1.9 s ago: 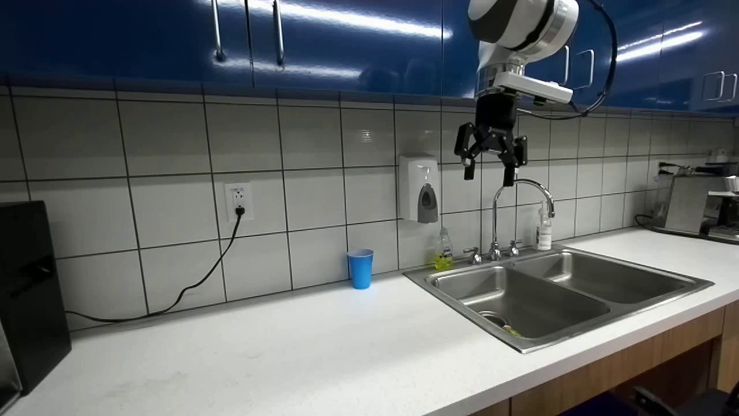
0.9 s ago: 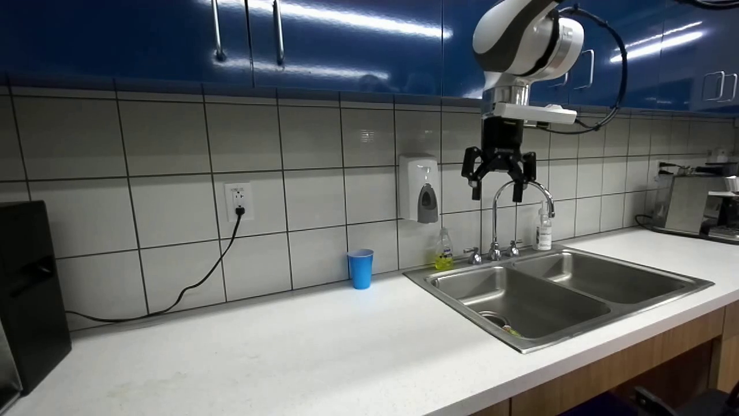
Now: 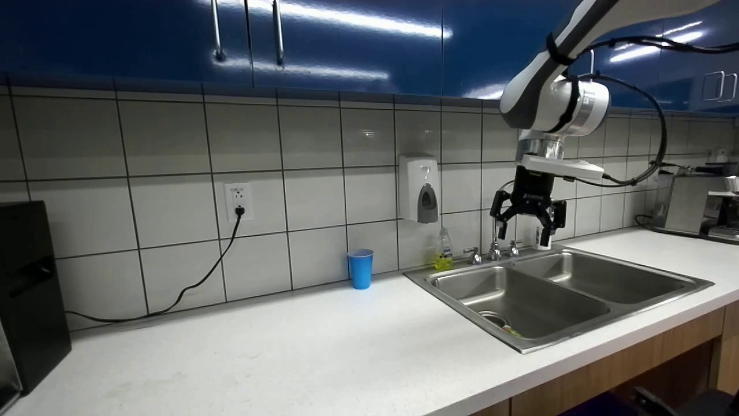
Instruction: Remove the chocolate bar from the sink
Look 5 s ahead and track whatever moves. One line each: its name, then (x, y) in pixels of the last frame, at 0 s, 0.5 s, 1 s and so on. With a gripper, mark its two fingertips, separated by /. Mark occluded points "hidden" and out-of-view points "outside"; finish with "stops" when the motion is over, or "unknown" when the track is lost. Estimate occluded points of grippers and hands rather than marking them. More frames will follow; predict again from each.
gripper: (541, 245)/(503, 239) (553, 257)/(517, 252) (544, 258)/(512, 255) (540, 270)/(510, 268) (538, 270)/(508, 267) (529, 278)/(499, 276) (535, 289)/(505, 289) (552, 304)/(521, 304) (551, 312)/(522, 313) (536, 320)/(508, 322) (528, 330)/(501, 333)

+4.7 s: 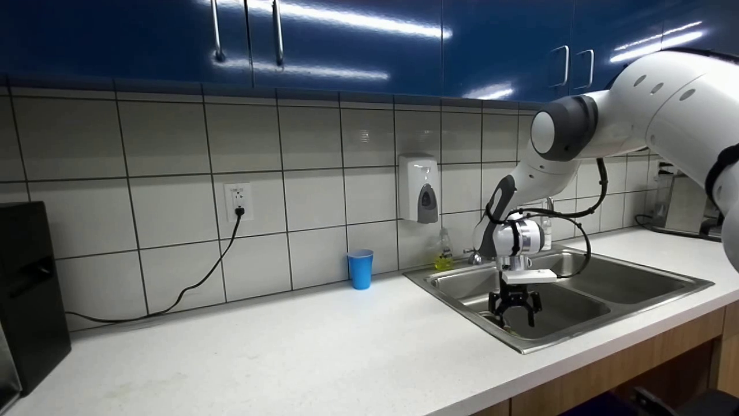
gripper: (531, 325)/(503, 328) (528, 332)/(501, 335) (525, 331)/(499, 335) (523, 333)/(497, 337) (524, 335)/(498, 340) (525, 332)/(499, 337) (527, 331)/(501, 335) (533, 332)/(506, 337) (531, 334)/(510, 339) (526, 338)/(516, 340) (526, 338)/(516, 340)

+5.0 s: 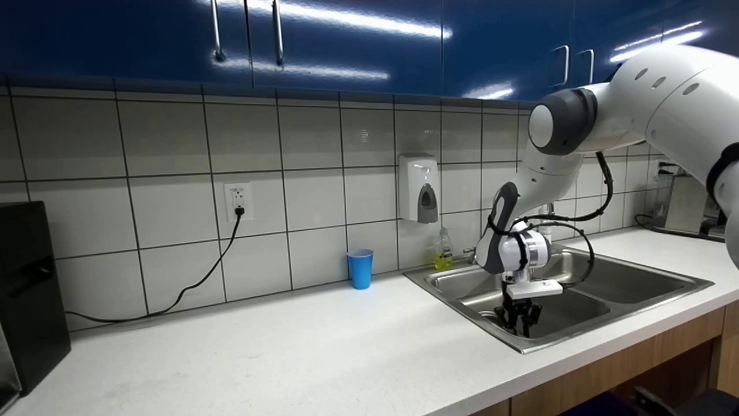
green chocolate bar: (520, 337) (517, 322) (517, 309) (516, 298) (498, 294) (472, 303) (454, 315) (451, 320) (448, 324) stops
gripper: (526, 338)/(516, 340) (522, 322)/(512, 324) (522, 305)/(512, 307) (523, 296)/(512, 298) (504, 289)/(494, 292) (474, 299)/(466, 304) (452, 313)/(446, 319) (448, 319)/(442, 326) (453, 318)/(440, 332) (457, 308)/(440, 324) (465, 299)/(445, 312)

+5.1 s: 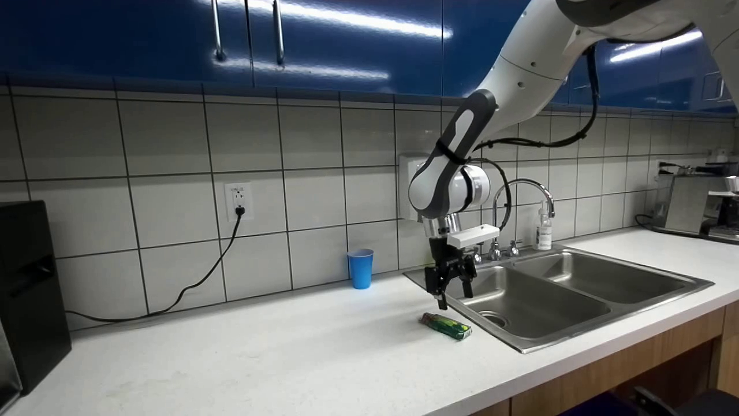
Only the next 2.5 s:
gripper: (467, 297)/(445, 309) (472, 289)/(447, 297) (487, 285)/(461, 292) (501, 284)/(474, 291) (511, 284)/(483, 291) (516, 285)/(487, 293)

